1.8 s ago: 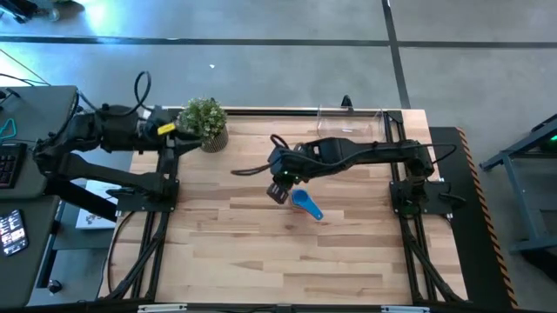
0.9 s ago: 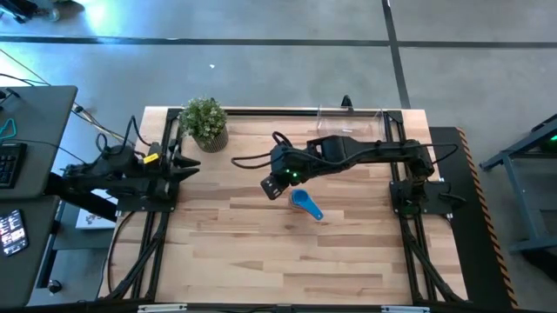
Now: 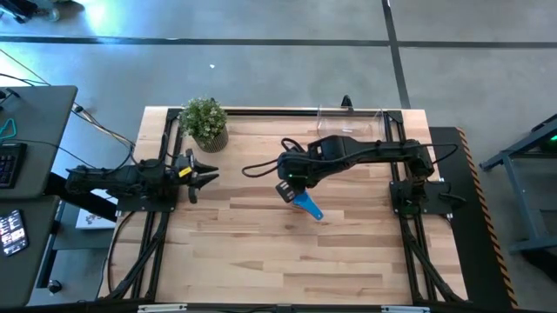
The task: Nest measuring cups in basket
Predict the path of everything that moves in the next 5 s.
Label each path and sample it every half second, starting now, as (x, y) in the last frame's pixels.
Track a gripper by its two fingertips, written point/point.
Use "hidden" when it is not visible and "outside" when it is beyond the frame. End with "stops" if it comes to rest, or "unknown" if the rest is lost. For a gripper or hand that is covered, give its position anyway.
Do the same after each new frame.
robot's right gripper: (294, 185)/(299, 181) (304, 185)/(309, 181) (308, 192)/(313, 188) (315, 197)/(326, 185) (308, 209)/(323, 192) (305, 214)/(318, 198) (304, 214)/(317, 199) (305, 213)/(316, 201) (309, 211)/(314, 207) stops

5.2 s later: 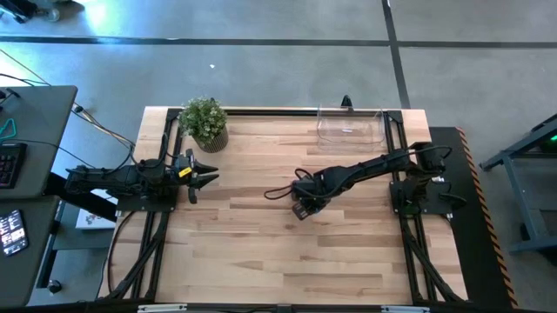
stack of measuring cups, blue on top: hidden hidden hidden hidden hidden hidden (314, 193) (314, 193) (315, 191) (319, 182) (335, 148)
robot's right gripper: (308, 208)/(313, 205) (304, 208)/(310, 205) (305, 204)/(311, 201) (310, 204)/(316, 201) (312, 207)/(319, 204) (312, 204)/(322, 199) (314, 203)/(320, 200) (314, 203)/(320, 201) (313, 204)/(319, 201) (316, 197)/(322, 195) (335, 161)/(341, 159)

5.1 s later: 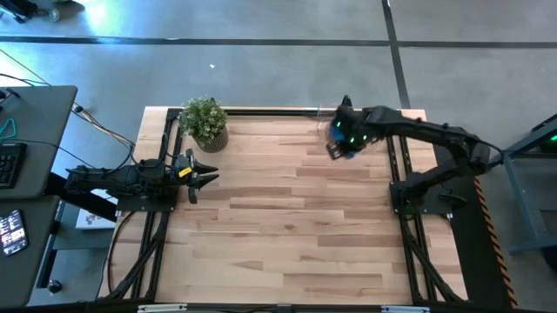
stack of measuring cups, blue on top: (339, 140) (345, 132) (349, 126) (348, 129) stops
robot's right gripper: (340, 154)/(345, 151) (351, 132)/(356, 129) (353, 139)/(357, 135) (354, 142)/(358, 138) (352, 142)/(360, 134) (332, 130)/(338, 122) (333, 158)/(336, 147) (350, 164)/(352, 151) (347, 171)/(350, 157) (346, 174)/(348, 162) (346, 174)/(348, 162)

